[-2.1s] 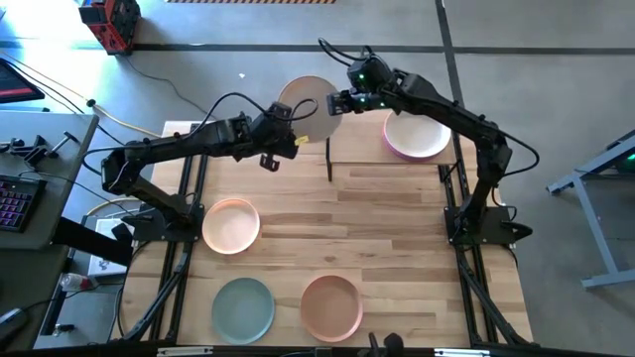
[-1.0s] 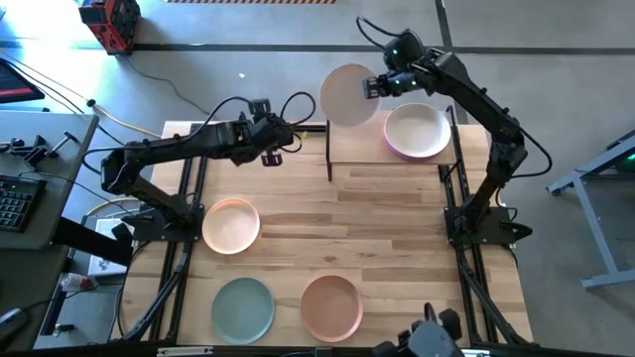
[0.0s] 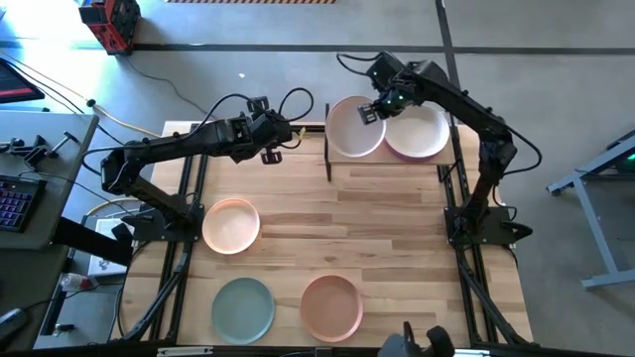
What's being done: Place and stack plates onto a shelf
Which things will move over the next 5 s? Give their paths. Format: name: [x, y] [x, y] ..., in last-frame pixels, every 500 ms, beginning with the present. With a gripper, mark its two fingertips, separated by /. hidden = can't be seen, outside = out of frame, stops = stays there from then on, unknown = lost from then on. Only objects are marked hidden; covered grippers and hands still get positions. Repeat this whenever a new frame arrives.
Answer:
robot's left gripper: [275, 117]/[277, 127] [275, 117]/[277, 127] [275, 117]/[277, 127] [275, 117]/[277, 127] [275, 117]/[277, 127] [275, 117]/[277, 127] [275, 117]/[277, 127] [275, 117]/[277, 127] [271, 126]/[275, 135] [267, 164]/[270, 173] [257, 214]/[258, 224]
robot's right gripper: [379, 114]/[379, 114] [380, 114]/[380, 114] [374, 118]/[374, 118] [375, 123]/[375, 123] [379, 127]/[379, 127] [382, 126]/[382, 126] [378, 123]/[378, 123] [377, 124]/[380, 122] [374, 115]/[379, 112] [366, 112]/[371, 110] [351, 145]/[356, 142]

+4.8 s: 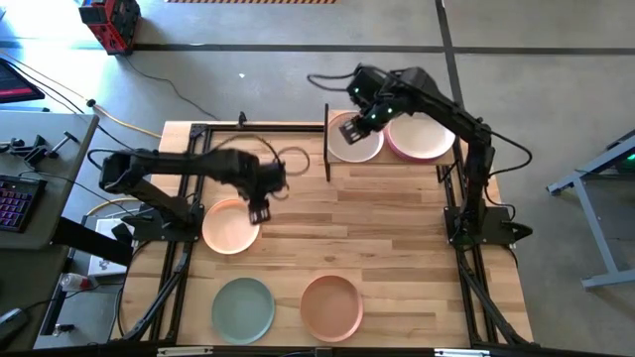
teal plate: [243, 310] [243, 310] [243, 310] [243, 310] [248, 297] [261, 262] [274, 228] [278, 203] [279, 179] [282, 166] [286, 156]
robot's left gripper: [262, 196]/[264, 205] [255, 240]/[254, 249] [252, 267]/[250, 276] [247, 273]/[246, 282] [246, 277]/[246, 278] [255, 252]/[255, 252] [260, 206]/[260, 206] [257, 179]/[257, 179] [256, 157]/[256, 157] [254, 139]/[254, 139] [259, 135]/[259, 135]
robot's right gripper: [356, 132]/[361, 130] [345, 166]/[349, 163] [343, 187]/[347, 182] [343, 188]/[347, 183] [343, 188]/[347, 183] [343, 188]/[347, 184] [342, 184]/[347, 179] [333, 179]/[337, 175] [322, 172]/[329, 164] [304, 152]/[311, 145] [306, 147]/[309, 144]

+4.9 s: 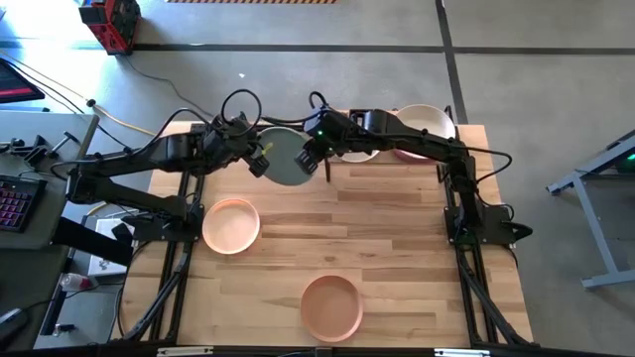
teal plate: [285, 156] [289, 157] [291, 161] [299, 156] [321, 137] [344, 118] [355, 119] [357, 130] stops
robot's left gripper: [260, 136]/[260, 136] [262, 138]/[263, 139] [269, 141]/[273, 145] [264, 131]/[269, 136] [252, 115]/[257, 120] [251, 114]/[256, 119] stops
robot's right gripper: [305, 148]/[310, 142] [310, 143]/[310, 143] [313, 144]/[313, 144] [323, 137]/[323, 137] [350, 104]/[350, 104] [371, 92]/[371, 92] [377, 108]/[377, 108] [378, 114]/[378, 114] stops

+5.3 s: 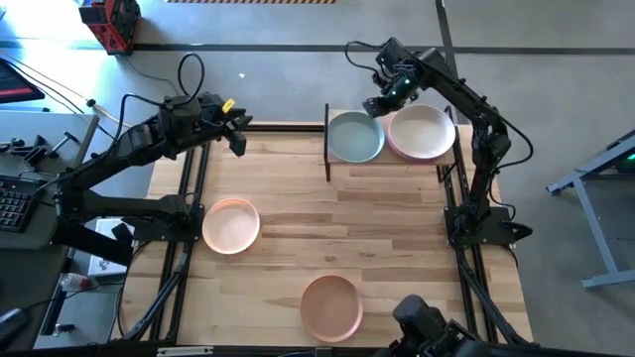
terracotta pink plate: [331, 308] [331, 308] [331, 308] [331, 308] [331, 308] [331, 308] [331, 308] [331, 308] [331, 308] [332, 307] [331, 288]
robot's left gripper: [246, 110]/[251, 116] [242, 132]/[247, 137] [249, 168]/[253, 173] [257, 192]/[259, 198] [259, 211]/[261, 217] [261, 225]/[262, 231] stops
robot's right gripper: [374, 116]/[379, 114] [361, 140]/[365, 137] [341, 194]/[343, 190] [338, 244]/[340, 238] [342, 278]/[343, 271] [335, 286]/[335, 279] [320, 280]/[319, 273] [324, 281]/[323, 275] [322, 279]/[321, 272] [326, 279]/[326, 276] [334, 269]/[334, 269]

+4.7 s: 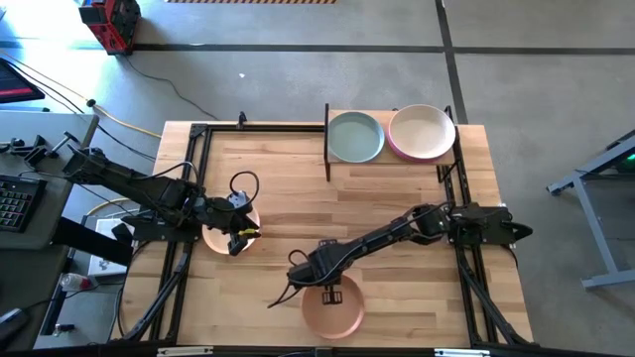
terracotta pink plate: [332, 305] [330, 276] [327, 247] [334, 190] [343, 126] [350, 123] [358, 120] [356, 128] stops
robot's left gripper: [259, 229]/[261, 235] [261, 221]/[263, 228] [263, 207]/[265, 214] [262, 182]/[265, 188] [265, 152]/[270, 158] [254, 129]/[260, 134] [251, 126]/[257, 130] stops
robot's right gripper: [330, 274]/[330, 274] [332, 264]/[332, 264] [334, 227]/[334, 227] [349, 157]/[349, 157] [365, 106]/[365, 106] [383, 88]/[383, 88] [384, 101]/[384, 101] [380, 115]/[380, 115] stops

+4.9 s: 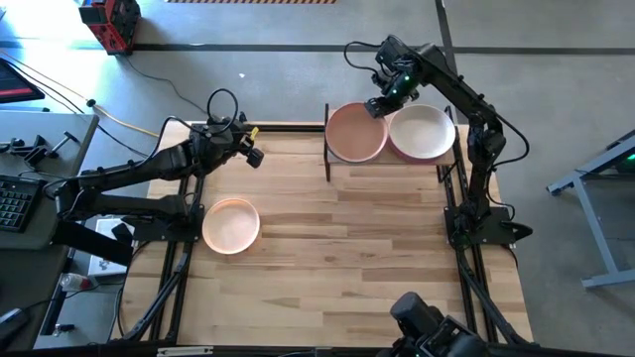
robot's left gripper: [251, 126]/[257, 130] [251, 126]/[257, 130] [251, 126]/[257, 130] [251, 126]/[257, 131] [251, 126]/[257, 131] [249, 124]/[255, 129] [248, 123]/[254, 128] [251, 129]/[257, 134] [253, 163]/[256, 169] [243, 198]/[246, 203] [234, 227]/[237, 233]
robot's right gripper: [378, 116]/[378, 116] [376, 118]/[380, 116] [374, 123]/[378, 122] [364, 144]/[369, 141] [362, 146]/[366, 143] [368, 137]/[373, 135] [373, 135]/[377, 132] [373, 134]/[378, 131] [363, 135]/[367, 132] [345, 161]/[349, 158] [338, 194]/[343, 190]

